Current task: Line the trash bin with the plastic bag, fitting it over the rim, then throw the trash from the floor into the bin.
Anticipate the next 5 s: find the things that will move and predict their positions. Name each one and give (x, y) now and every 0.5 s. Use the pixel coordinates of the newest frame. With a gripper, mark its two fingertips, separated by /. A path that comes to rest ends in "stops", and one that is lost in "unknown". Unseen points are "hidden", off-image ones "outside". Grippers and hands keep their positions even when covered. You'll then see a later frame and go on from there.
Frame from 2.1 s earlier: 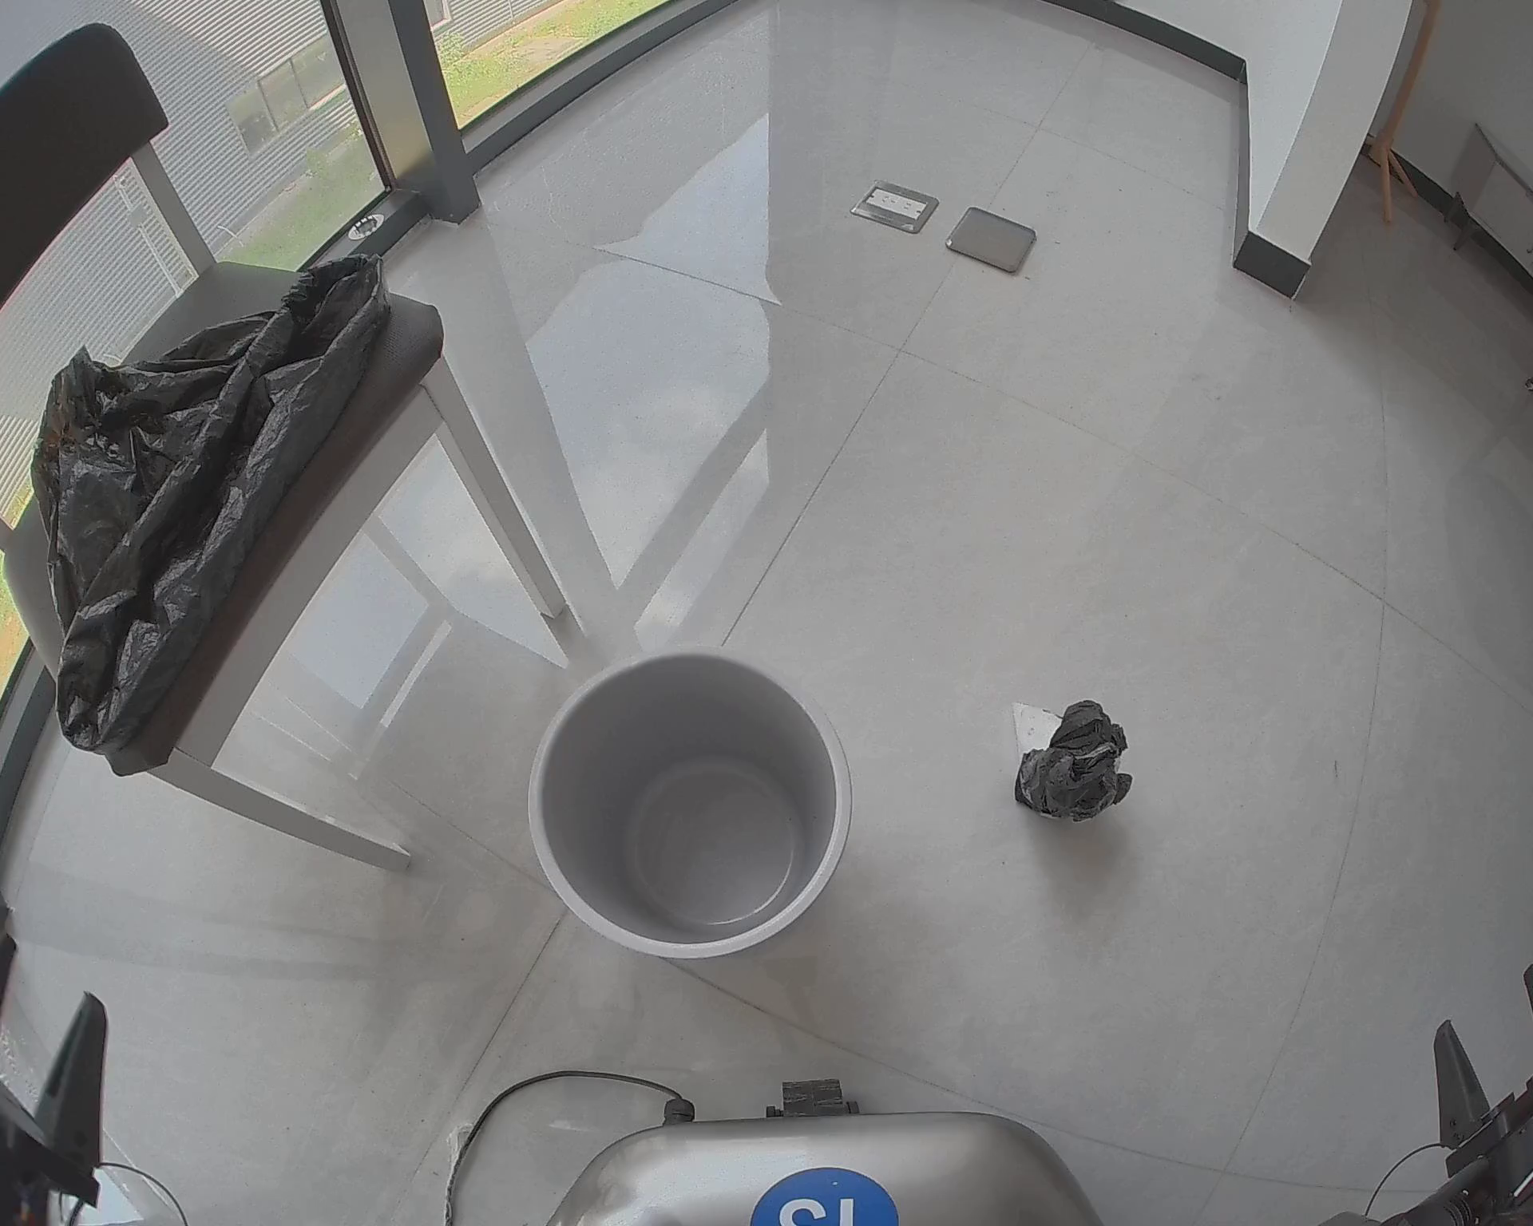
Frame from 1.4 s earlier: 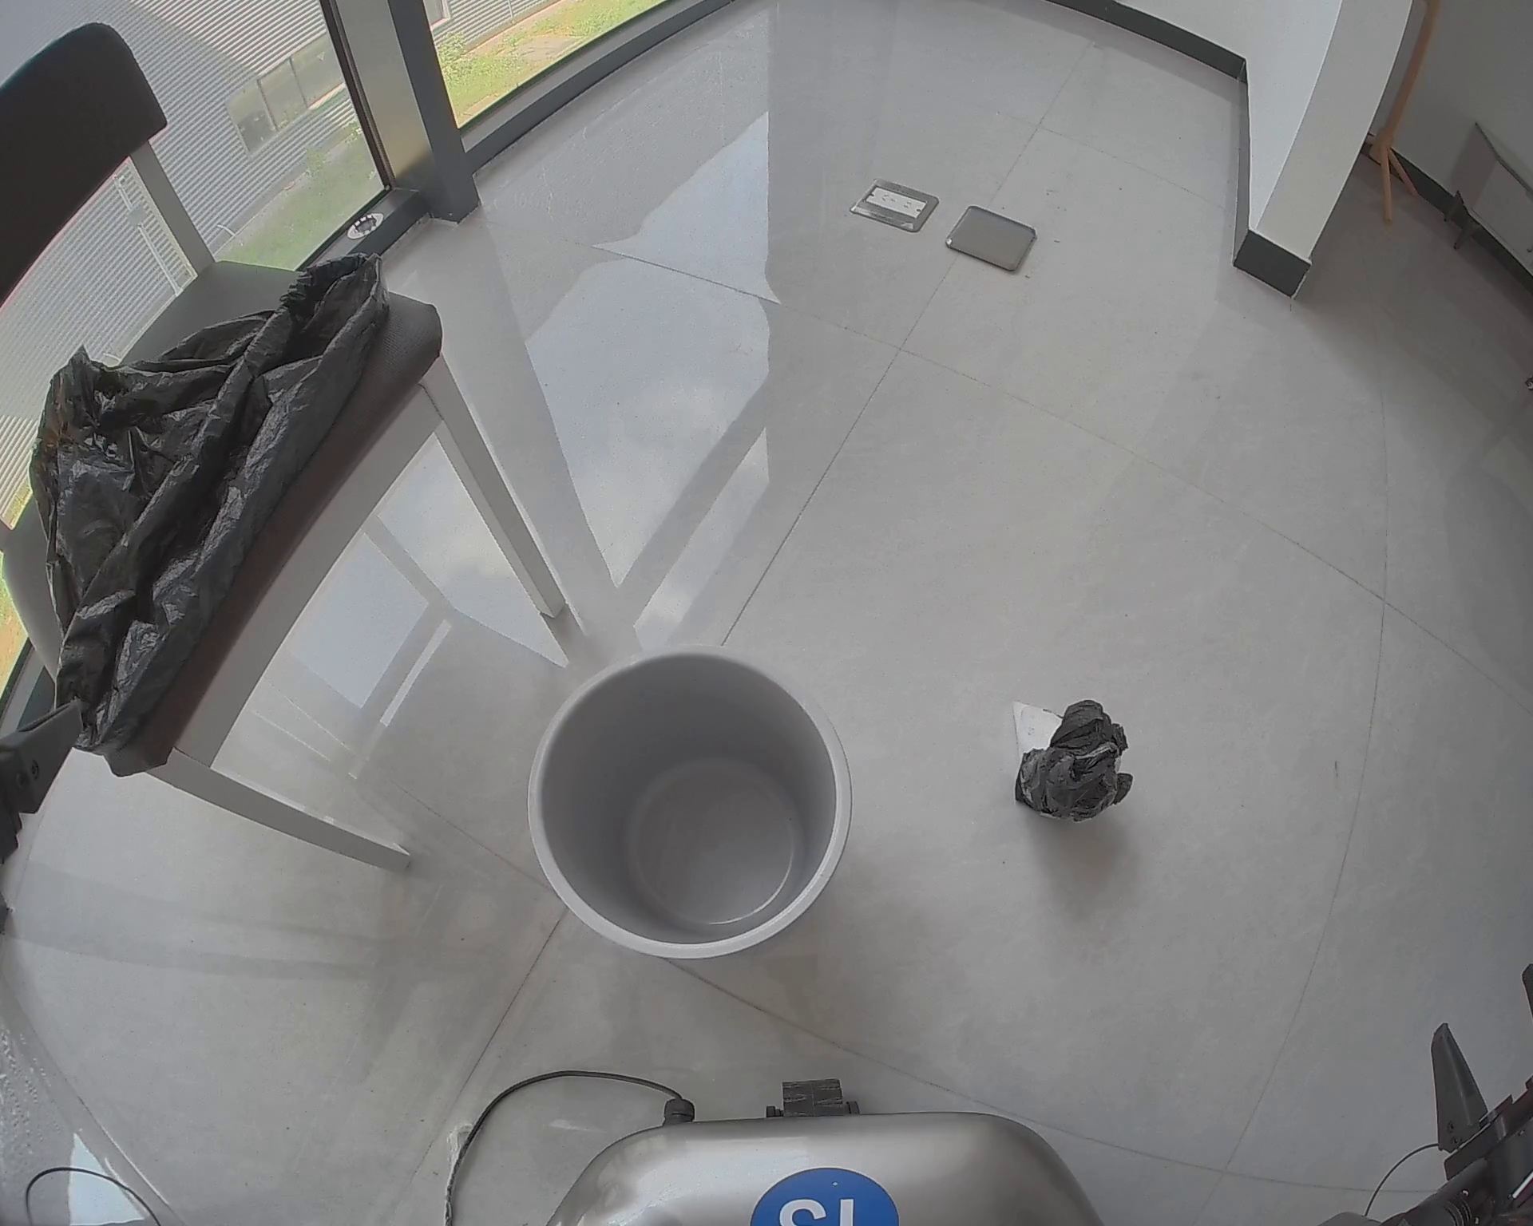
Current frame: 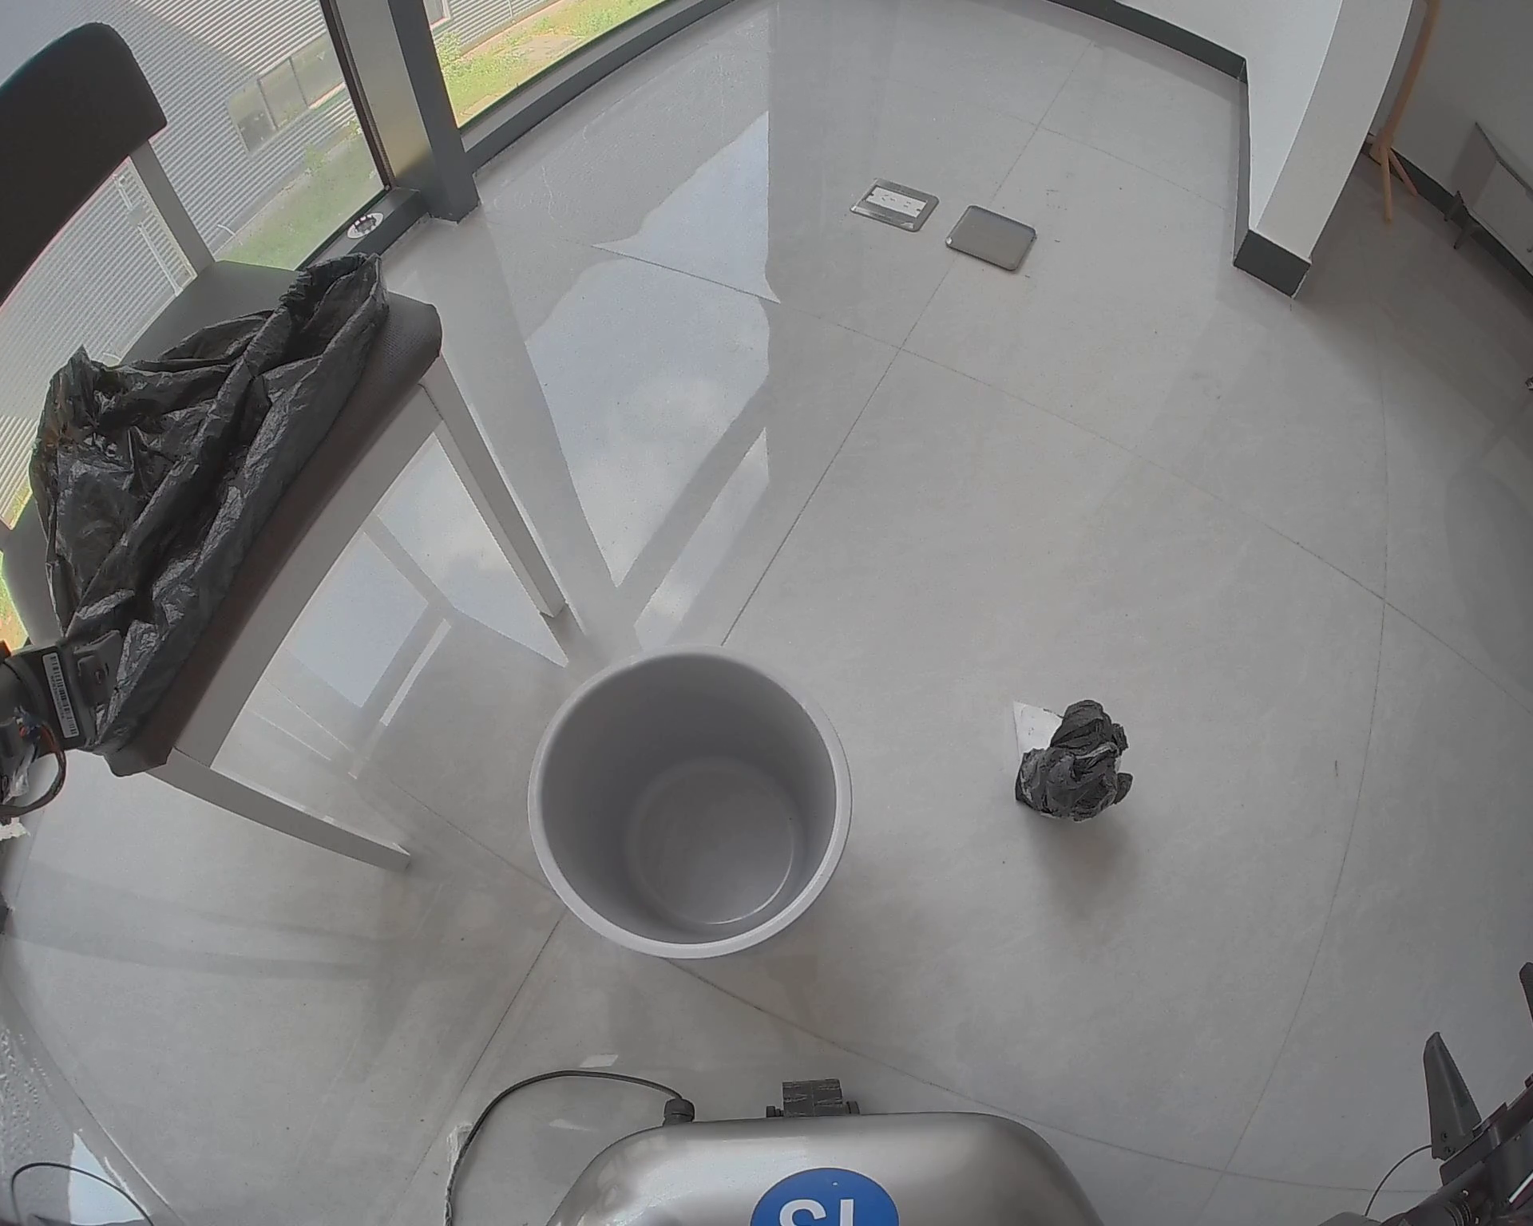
black plastic bin liner: (201, 479) (201, 479) (201, 479) (201, 479) (202, 483) (203, 491) (211, 496) (231, 498) (251, 500) (312, 483) (402, 455)
robot's left gripper: (9, 671)/(114, 646) (13, 660)/(116, 634) (25, 653)/(127, 639) (30, 645)/(131, 634) (71, 632)/(88, 630) (95, 628)/(99, 627) (105, 651)/(110, 650) (119, 593)/(124, 592) (109, 618)/(114, 617) (116, 473)/(121, 472) (183, 238)/(189, 234)
robot's right gripper: (1440, 1033)/(1525, 970) (1440, 1032)/(1525, 970) (1440, 1033)/(1526, 969) (1439, 1033)/(1526, 969) (1439, 1033)/(1526, 969) (1443, 1029)/(1526, 971) (1444, 1028)/(1526, 972) (1443, 1029)/(1525, 971) (1437, 1036)/(1525, 969) (1479, 993)/outside (1429, 979)/(1498, 902)

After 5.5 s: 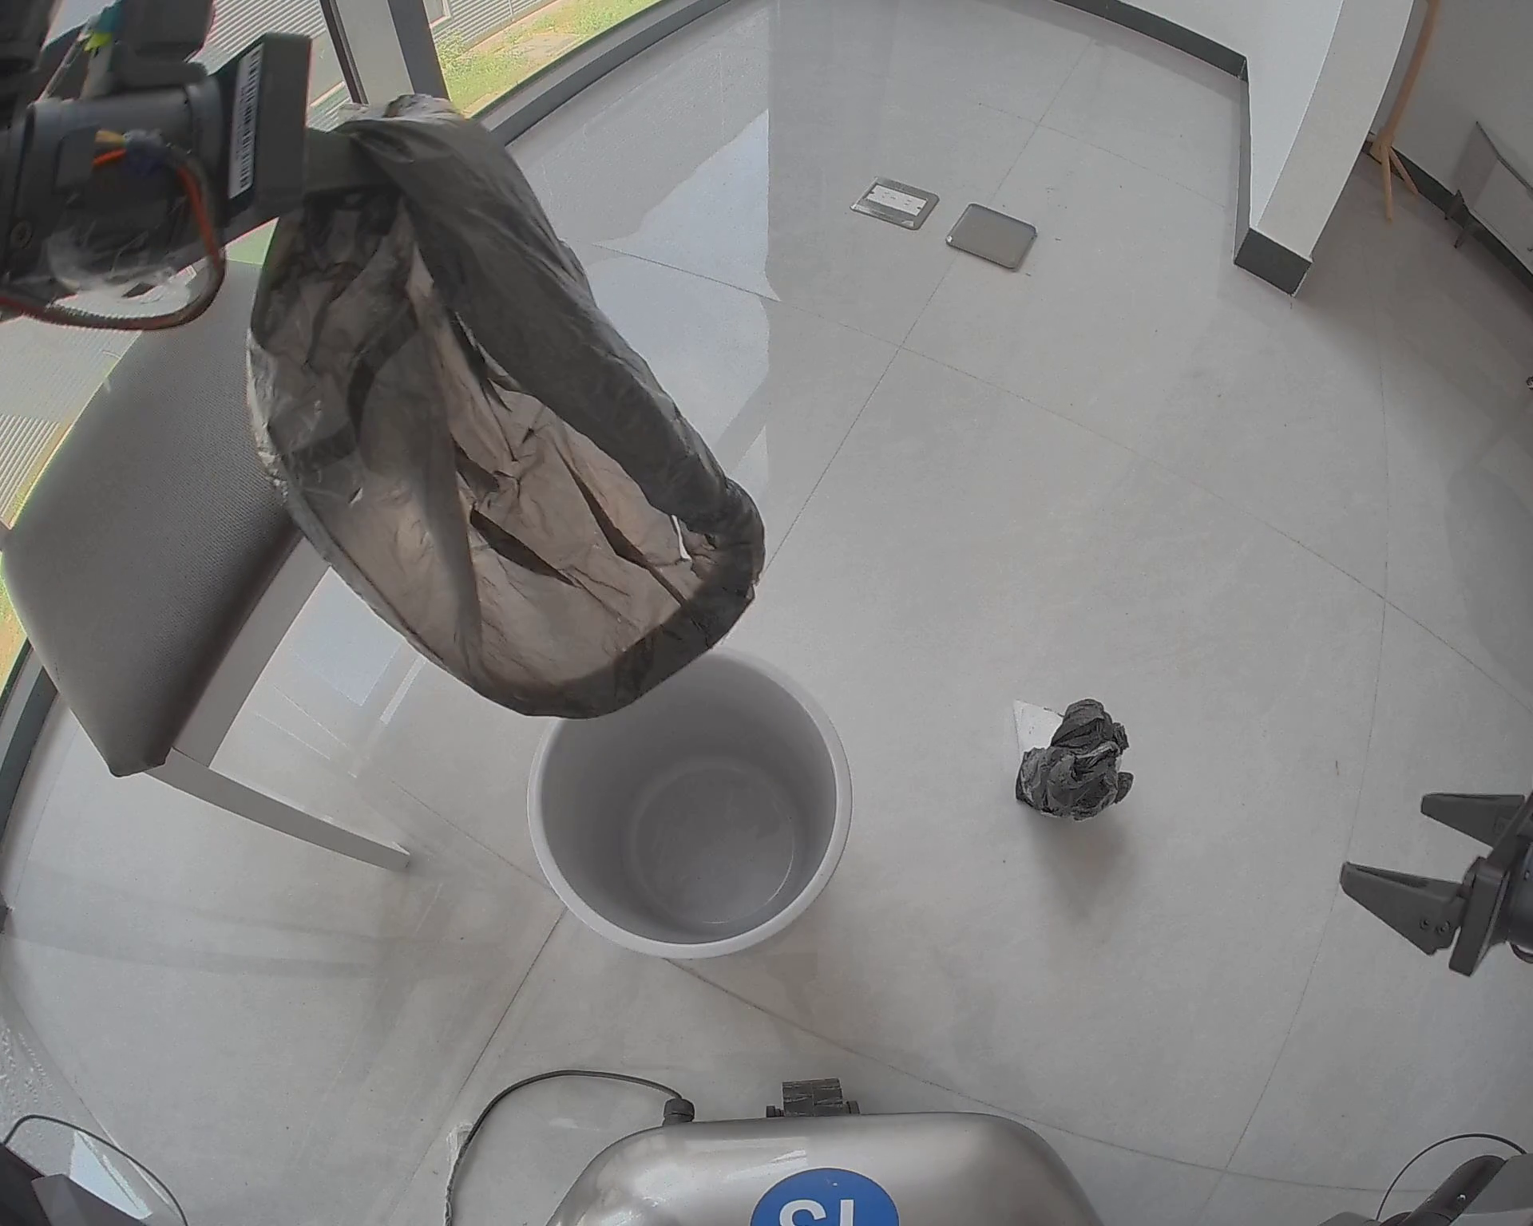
black plastic bin liner: (491, 426) (641, 406) (674, 414) (678, 428) (683, 443) (723, 363) (762, 283) (786, 249) (800, 267) (824, 366) (789, 577)
robot's left gripper: (388, 162)/(396, 159) (595, 131)/(605, 127) (753, 288)/(763, 287) (708, 233)/(718, 231) (687, 308)/(696, 307) outside outside outside outside outside (632, 396)/(643, 394)
robot's right gripper: (1350, 866)/(1426, 803) (1228, 741)/(1308, 672) (1094, 654)/(1178, 584) (1055, 713)/(1139, 626) (1052, 737)/(1136, 645) (1011, 737)/(1097, 634) (971, 607)/(1063, 524) (911, 526)/(1008, 456) (896, 503)/(971, 452) (952, 519)/(956, 516) (999, 760)/(1003, 754)

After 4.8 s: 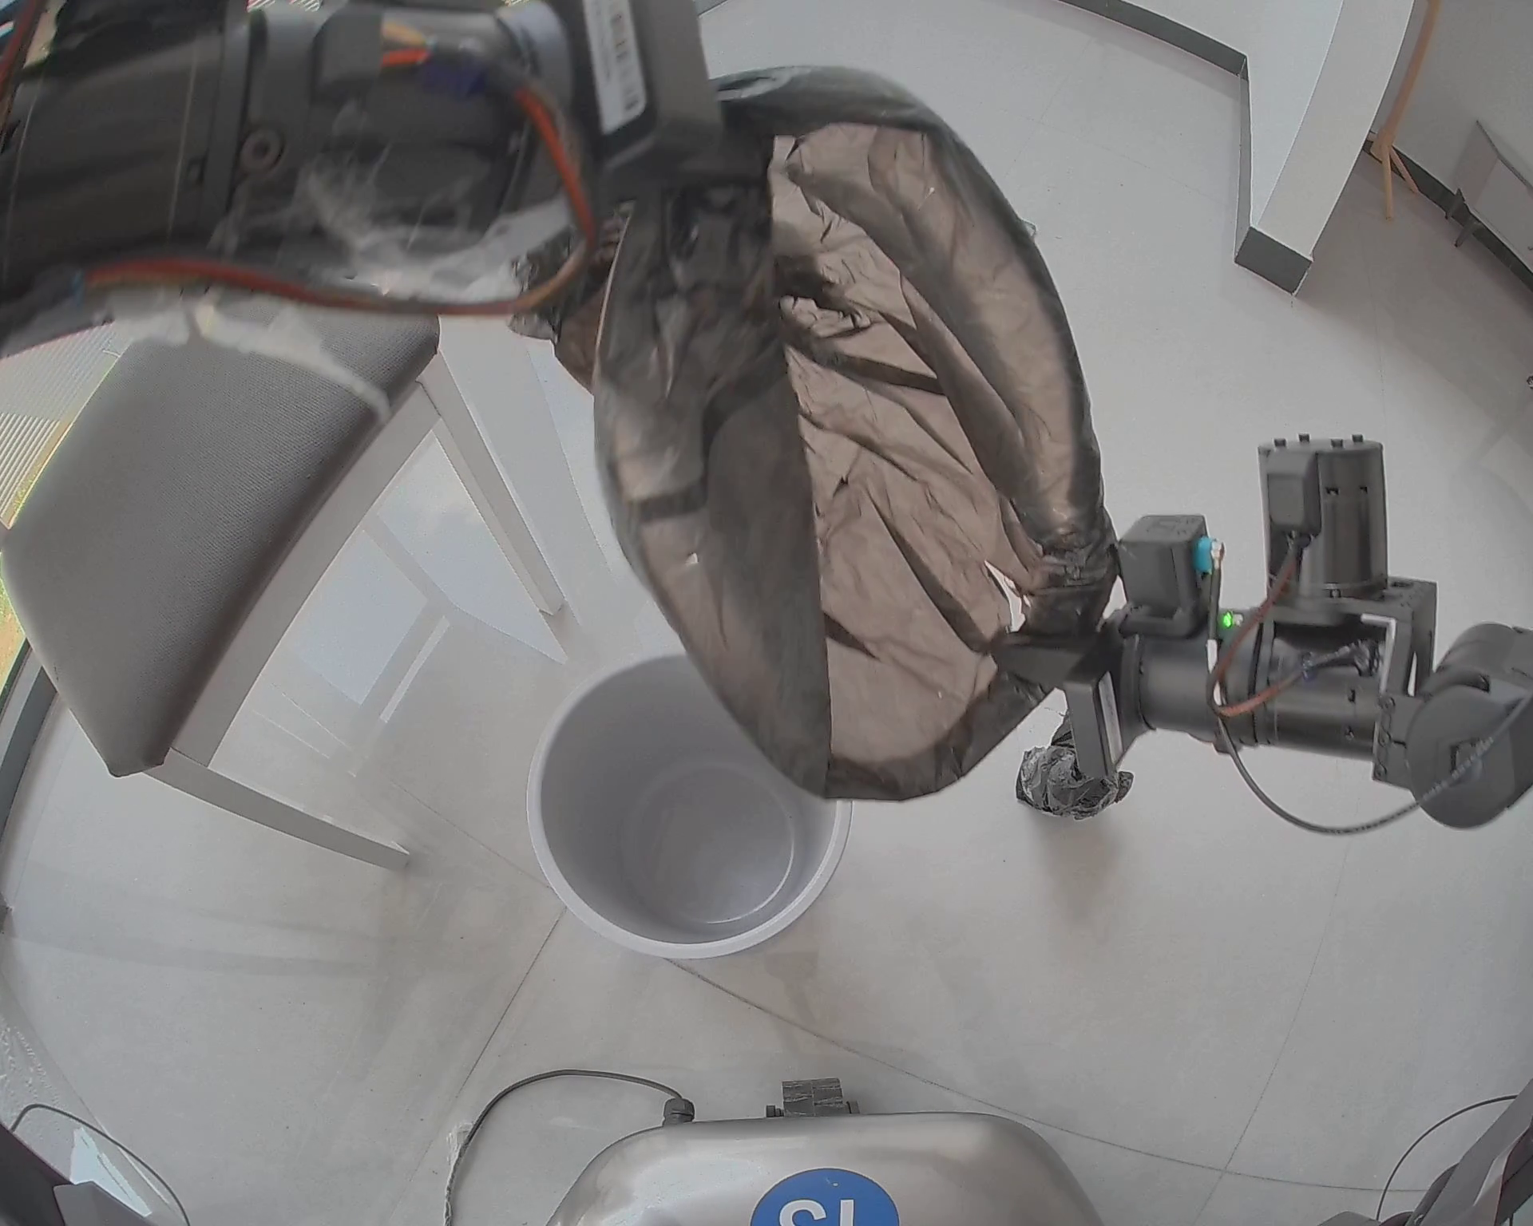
black plastic bin liner: (838, 426) (714, 802) (708, 932) (793, 964) (822, 879) (776, 824) (736, 780) (717, 764) (703, 769) (686, 787) (679, 793)
robot's left gripper: (738, 170)/(749, 165) (451, 711)/(461, 713) (467, 910)/(476, 915) (673, 914)/(683, 916) (711, 776)/(719, 776) (630, 714)/(637, 714) (567, 655)/(573, 654) (517, 715)/(523, 716) (550, 710)/(556, 710) (510, 730)/(516, 731) (471, 720)/(476, 721)
robot's right gripper: (993, 648)/(998, 644) (964, 917)/(968, 910) (919, 1094)/(922, 1087) (935, 1116)/(938, 1111) (970, 990)/(973, 986) (920, 883)/(924, 880) (864, 806)/(868, 804) (852, 749)/(856, 747) (868, 756)/(876, 752) (823, 763)/(912, 725) (812, 736)/(904, 690)

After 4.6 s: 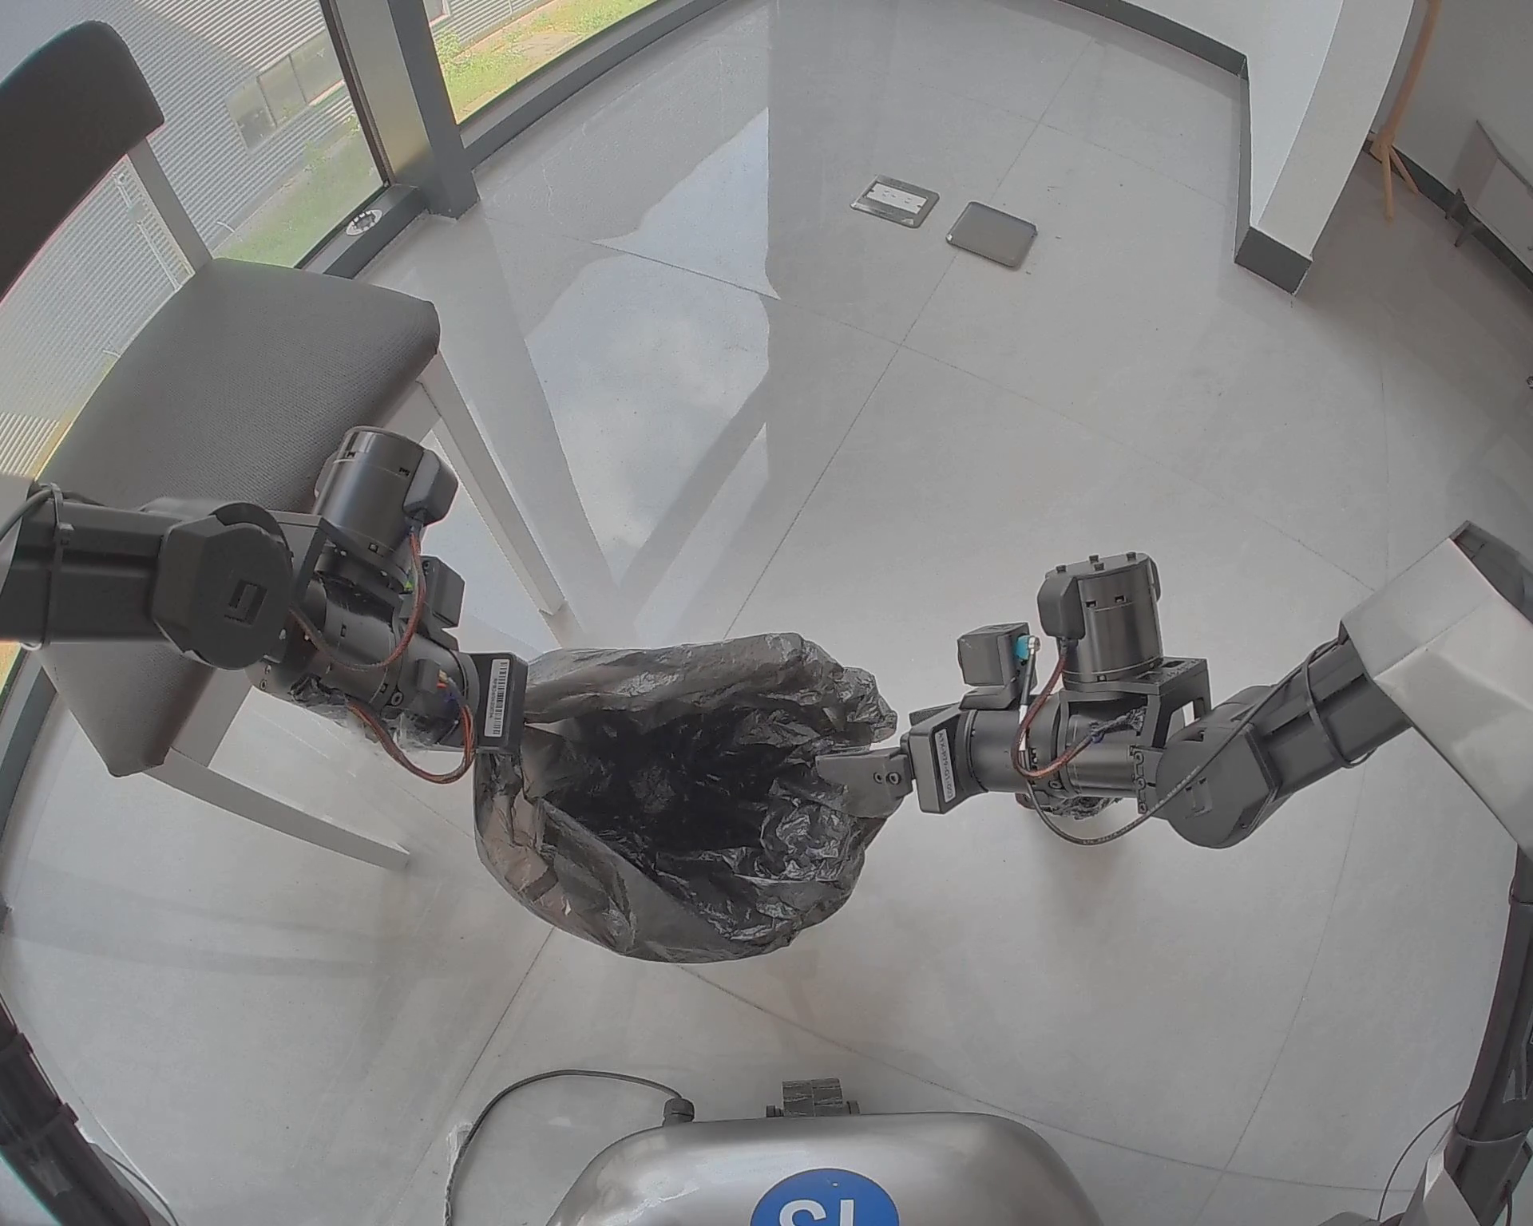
robot's left gripper: (507, 733)/(513, 733) (470, 716)/(476, 716) (465, 673)/(528, 672) (444, 655)/(561, 651) (459, 634)/(590, 632) (451, 600)/(587, 596) (452, 581)/(590, 575) (455, 578)/(592, 571) (449, 583)/(587, 576) (459, 590)/(596, 586) (464, 616)/(602, 618)
robot's right gripper: (822, 761)/(911, 721) (806, 734)/(900, 686) (810, 721)/(905, 671) (823, 720)/(916, 660) (758, 660)/(852, 595) (765, 725)/(845, 645) (780, 712)/(850, 644) (830, 663)/(834, 660) (857, 627)/(861, 624) (812, 663)/(892, 595) (927, 713)/(1003, 641)

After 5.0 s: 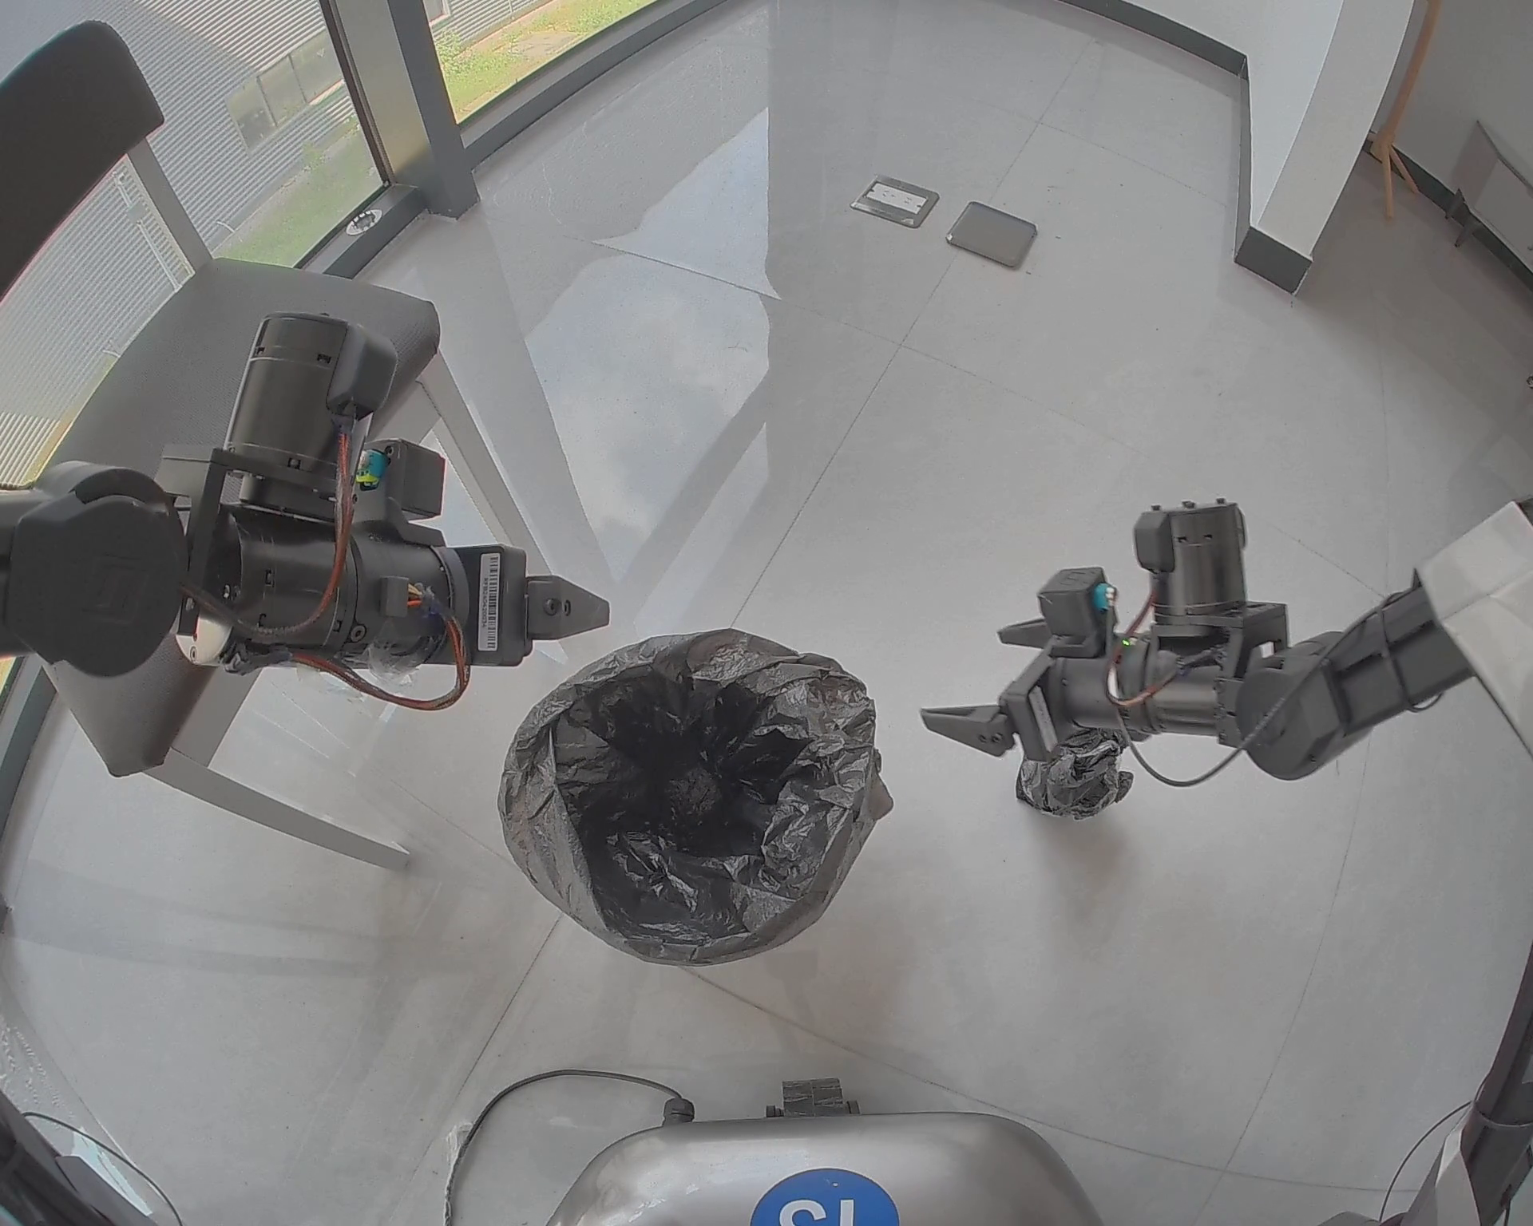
small crumpled black trash bundle: (1073, 764) (1073, 764) (1073, 764) (1073, 764) (1073, 764) (1073, 764) (1076, 764) (1107, 735) (1019, 624) (862, 627) (783, 688)
robot's left gripper: (464, 616)/(602, 618) (450, 622)/(590, 653) (384, 568)/(522, 595) (334, 583)/(466, 603) (322, 576)/(453, 593) (307, 593)/(436, 611) (311, 576)/(439, 591) (325, 603)/(453, 629) (355, 633)/(486, 673) (332, 593)/(465, 624) (306, 569)/(439, 595)
robot's right gripper: (927, 713)/(1003, 641) (1088, 800)/(1154, 724) (1095, 777)/(1157, 711) (1071, 773)/(1132, 709) (1060, 759)/(1119, 695) (1050, 756)/(1109, 695) (1078, 742)/(1081, 739) (1105, 695)/(1108, 691) (998, 557)/(1001, 551) (848, 580)/(851, 572) (756, 653)/(759, 646)

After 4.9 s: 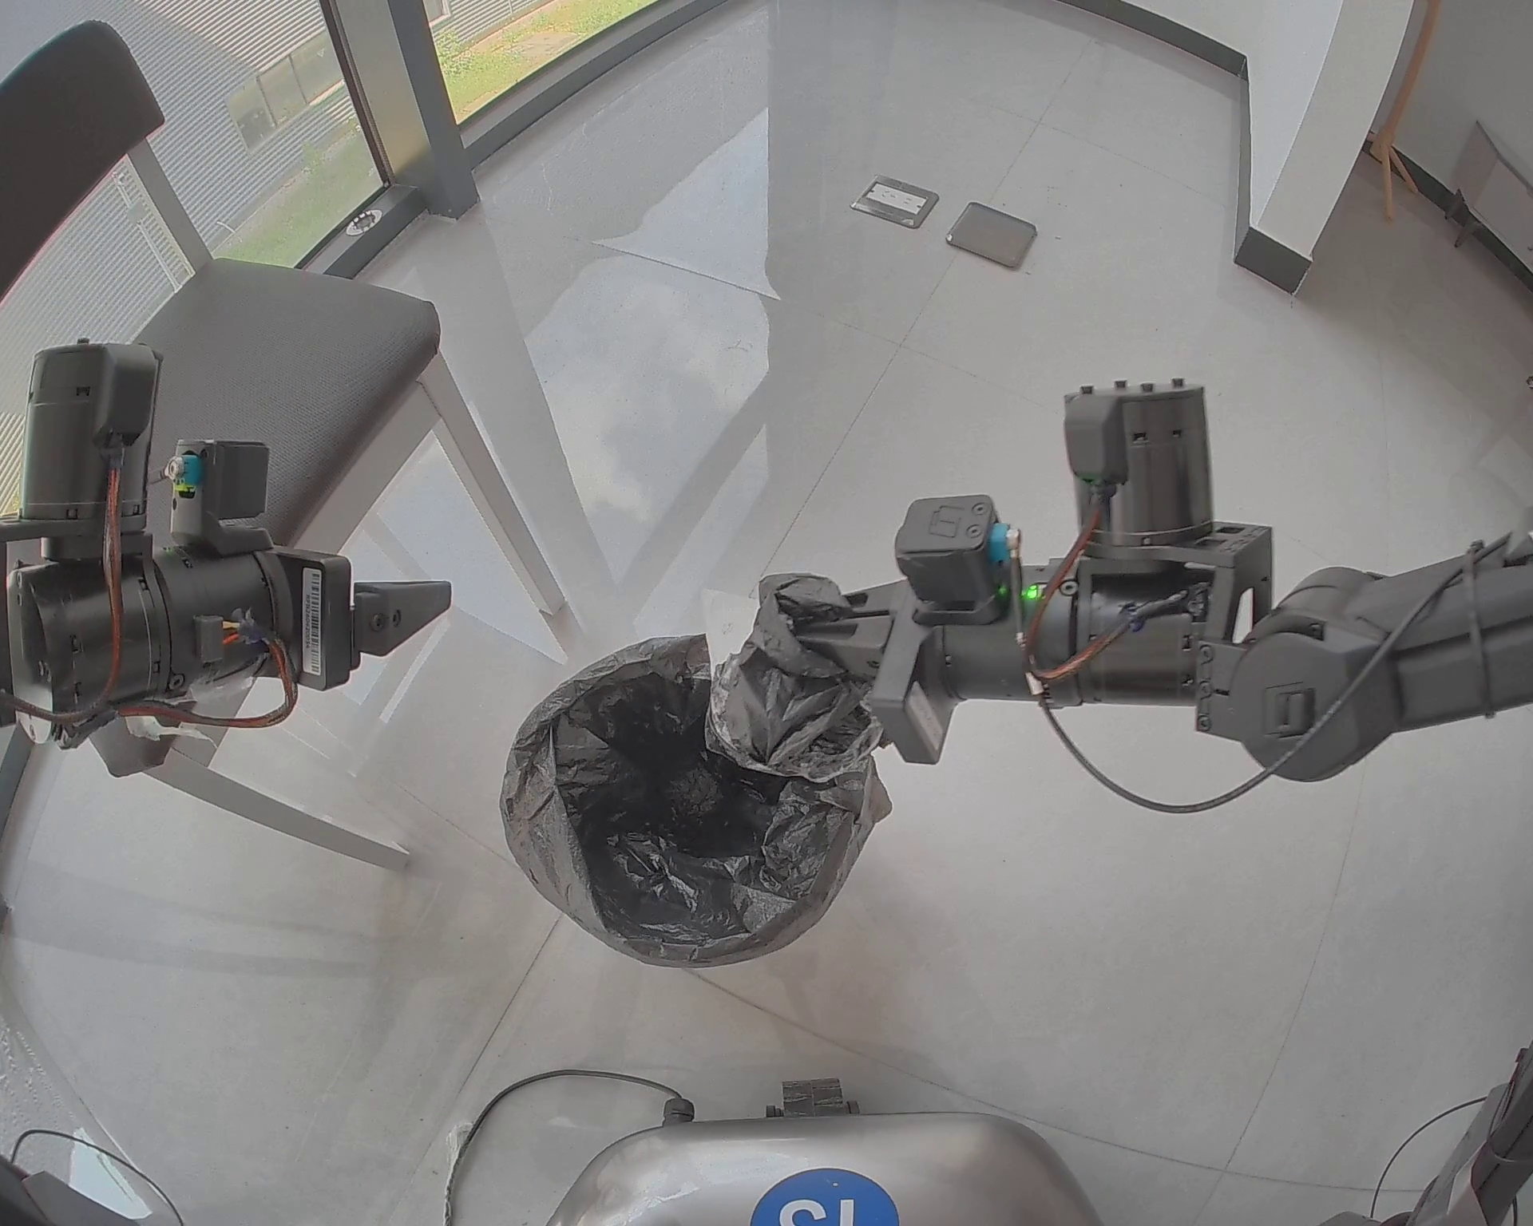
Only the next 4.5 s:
small crumpled black trash bundle: (795, 682) (735, 708) (688, 736) (680, 760) (687, 780) (685, 814) stops
robot's left gripper: (310, 570)/(444, 597) (291, 561)/(423, 580) (295, 560)/(426, 577) (288, 581)/(418, 599) (277, 572)/(407, 588) (264, 573)/(393, 588) (268, 601)/(397, 622) (254, 622)/(384, 638) (131, 563)/(253, 551) outside/(36, 613)
robot's right gripper: (772, 636)/(775, 629) (700, 669)/(703, 662) (639, 696)/(642, 689) (645, 729)/(648, 722) (648, 740)/(650, 733) (631, 808)/(686, 661) (705, 787)/(771, 653) (1040, 691)/(1131, 602) (1342, 699)/(1433, 629) (1514, 874)/outside

